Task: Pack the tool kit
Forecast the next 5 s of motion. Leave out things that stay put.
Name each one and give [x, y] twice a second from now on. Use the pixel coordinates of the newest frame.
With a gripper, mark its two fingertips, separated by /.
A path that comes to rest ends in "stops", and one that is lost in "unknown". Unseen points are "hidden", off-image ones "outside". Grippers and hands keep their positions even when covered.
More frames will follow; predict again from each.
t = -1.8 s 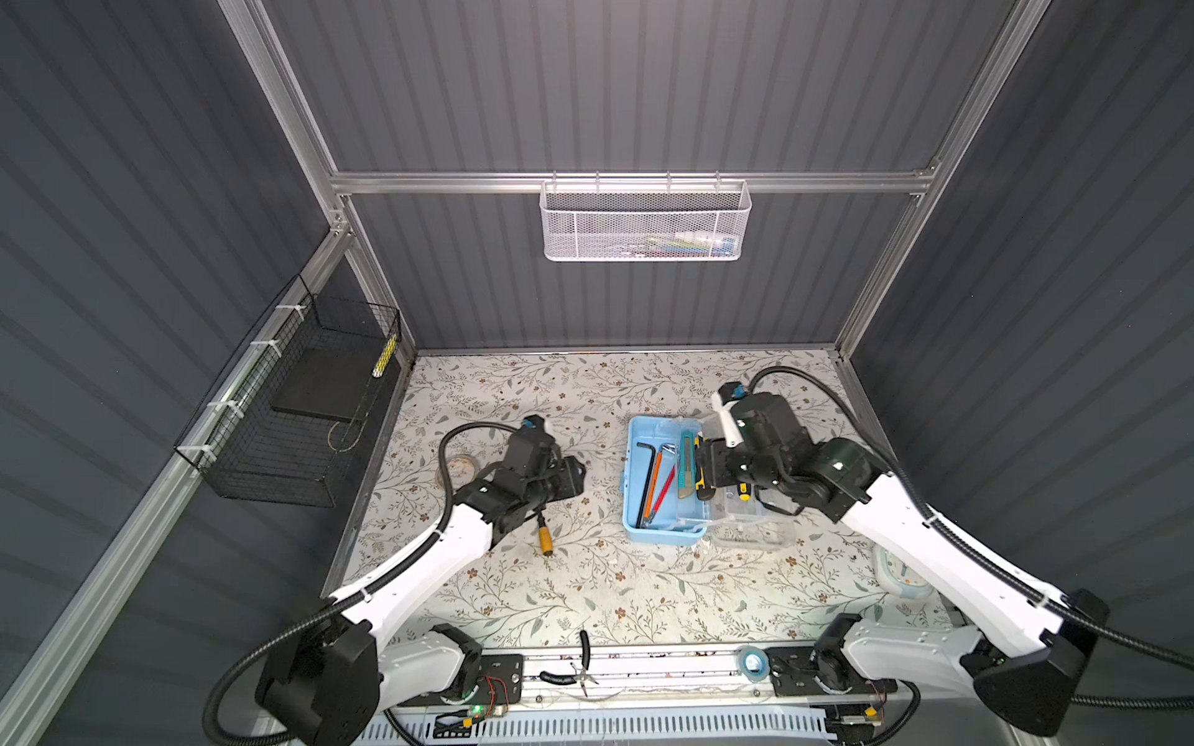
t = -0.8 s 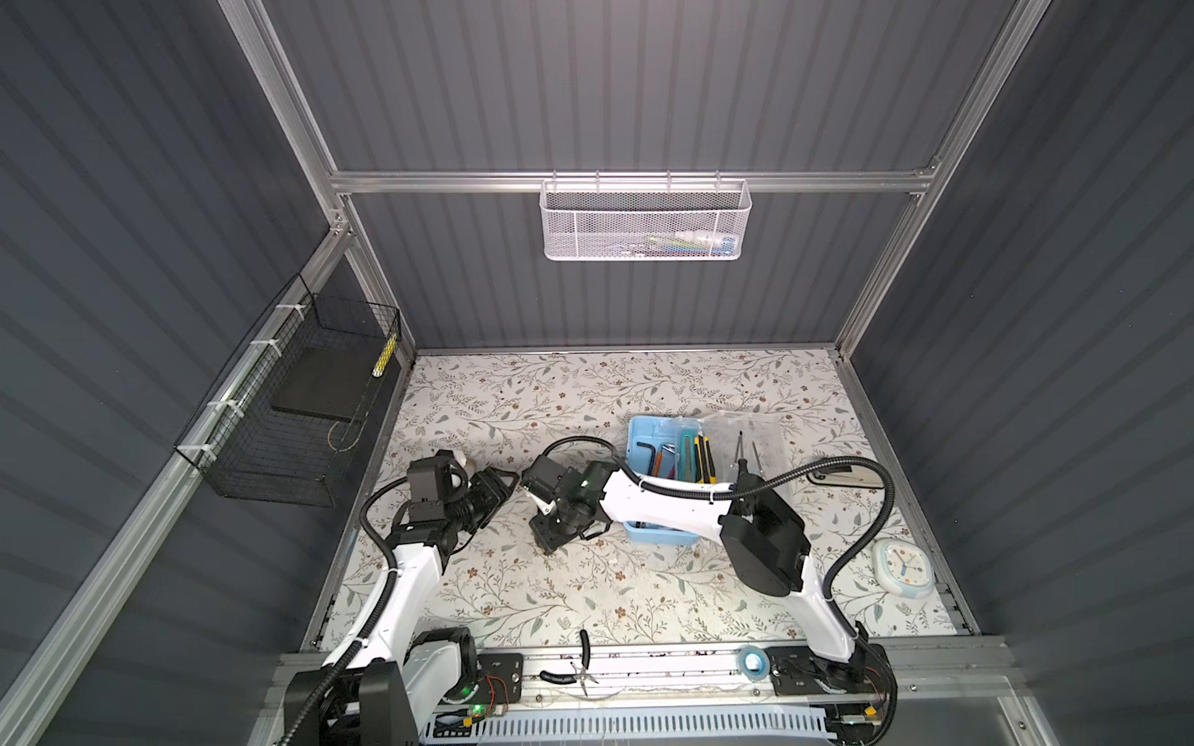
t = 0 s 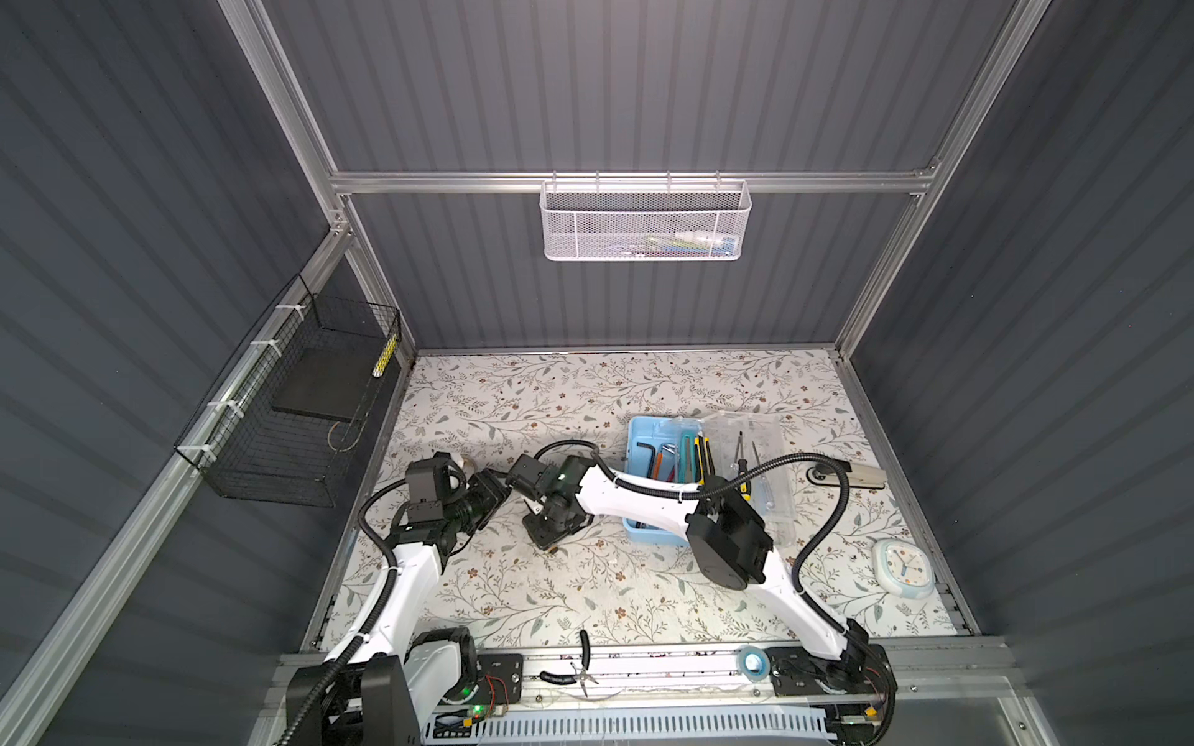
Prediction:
orange-handled screwdriver: hidden hidden [565, 517] [690, 440] [765, 477] [765, 477] [772, 477] [778, 476] [771, 480] [753, 478] [750, 477]
blue toolbox with clear lid: [707, 481] [707, 481] [707, 481] [707, 481] [707, 481] [707, 481] [707, 481] [707, 481] [702, 483] [687, 484] [683, 485]
robot's left gripper: [500, 497]/[515, 478] [501, 497]/[516, 479] [494, 487]/[511, 470] [559, 462]/[582, 454] [600, 445]/[623, 441] [607, 433]/[630, 430] [618, 428]/[639, 425] [632, 422]/[645, 421] [630, 425]/[633, 424] [598, 438]/[601, 438] [596, 439]/[599, 439]
robot's right gripper: [536, 545]/[550, 536] [537, 544]/[548, 538] [572, 539]/[580, 534] [688, 466]/[699, 464] [773, 475]/[785, 476] [769, 486]/[782, 487] [767, 488]/[787, 490] [778, 475]/[800, 479] [798, 489]/[818, 499] [783, 501]/[797, 513] [770, 519]/[782, 531]

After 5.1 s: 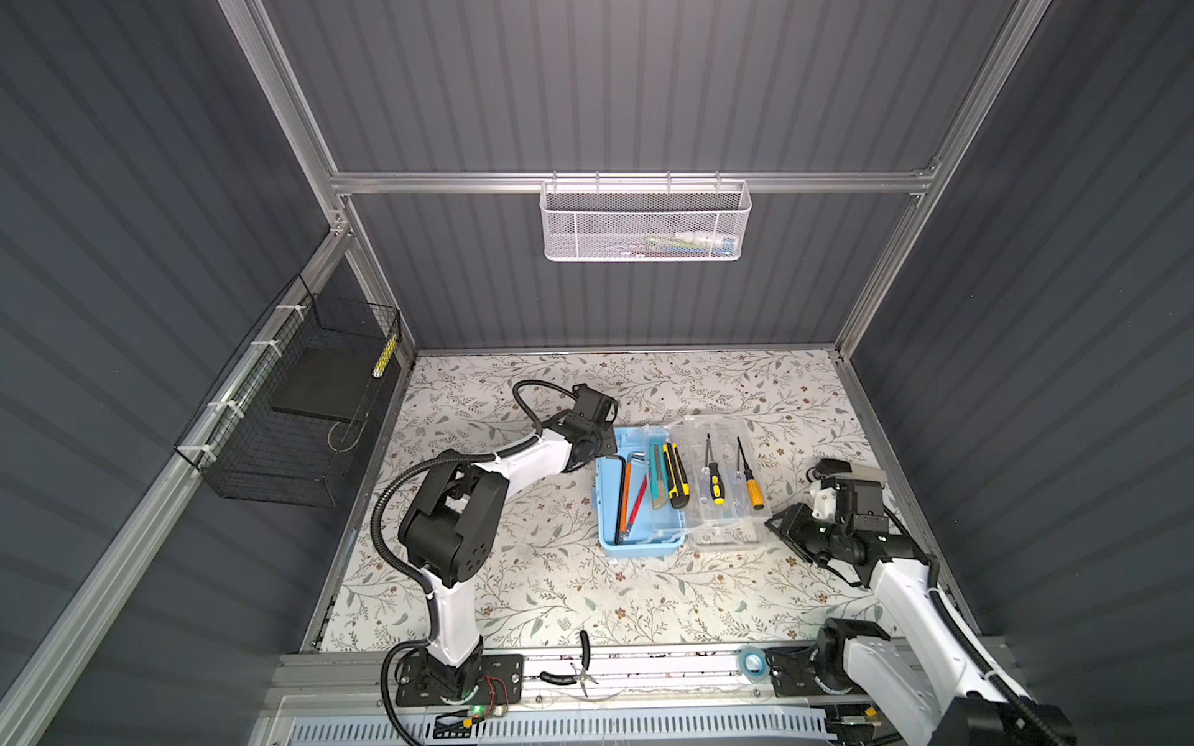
orange-handled screwdriver: [750, 477] [750, 477] [748, 476] [744, 470] [724, 463] [687, 461] hidden hidden hidden hidden hidden
robot's left gripper: [596, 439]/[599, 439] [598, 440]/[601, 439] [601, 437]/[604, 437] [608, 441]/[611, 440] [611, 441]/[614, 440] [608, 437]/[611, 436] [609, 436]/[612, 435] [612, 439]/[615, 438] [595, 427]/[615, 423] [577, 430]/[604, 427] [560, 491]/[602, 491]
robot's right gripper: [766, 521]/[778, 533] [758, 528]/[765, 534] [762, 526]/[766, 528] [781, 506]/[785, 508] [766, 477]/[770, 477] [703, 466]/[709, 465] [660, 478]/[671, 474] [647, 484]/[666, 476] [660, 476]/[679, 472] [658, 471]/[676, 468] [651, 473]/[674, 469]

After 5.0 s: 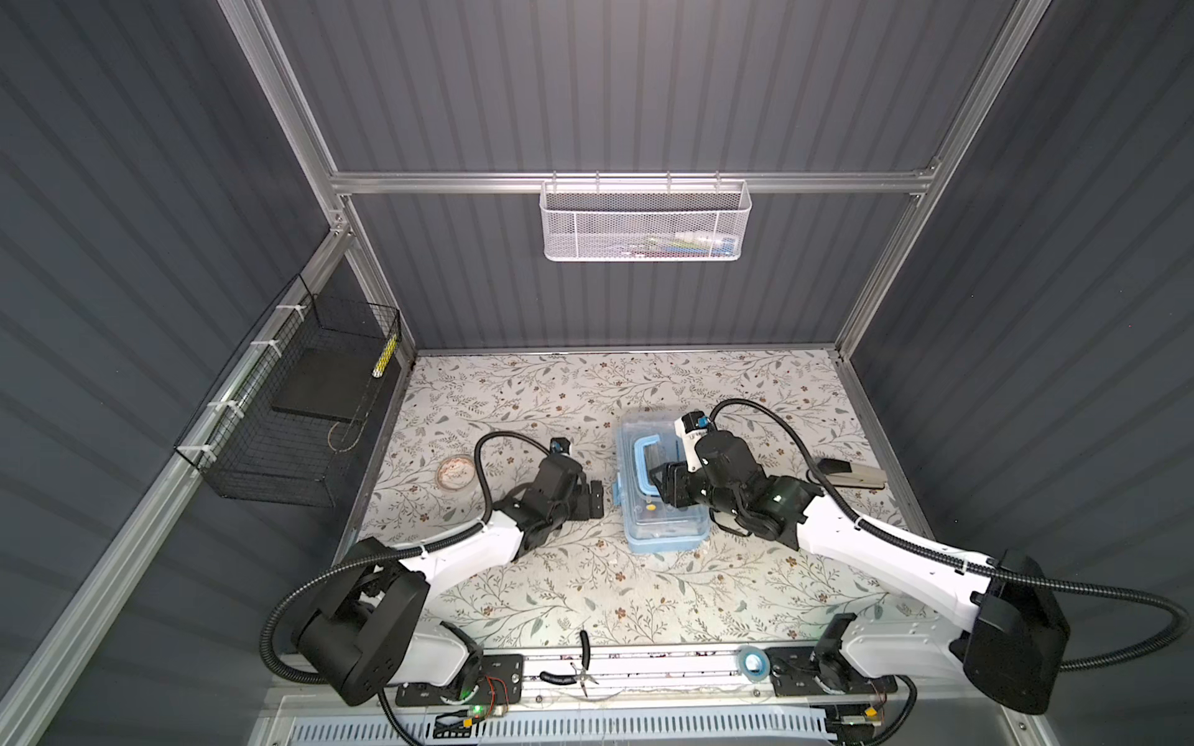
robot's left gripper: [560, 491]/[602, 491] [578, 507]/[618, 512] [580, 500]/[620, 505] [574, 497]/[615, 501] [572, 494]/[612, 498] [574, 486]/[614, 491] [572, 473]/[610, 476] [585, 475]/[610, 477] [593, 474]/[614, 475] stops

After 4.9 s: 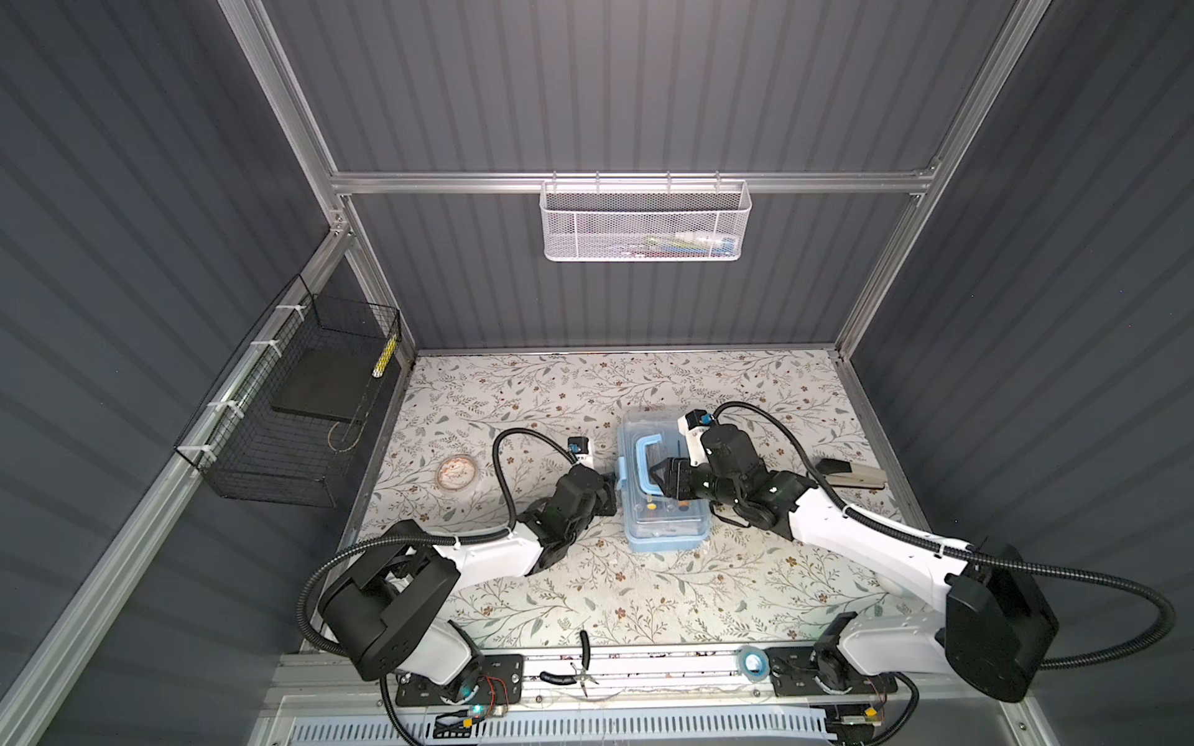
robot's left gripper: [598, 476]/[614, 476] [594, 474]/[614, 473] [597, 469]/[616, 468] [598, 468]/[617, 466] [599, 468]/[617, 465] [601, 467]/[619, 464] [615, 476]/[624, 474] [625, 477]/[628, 476] stops

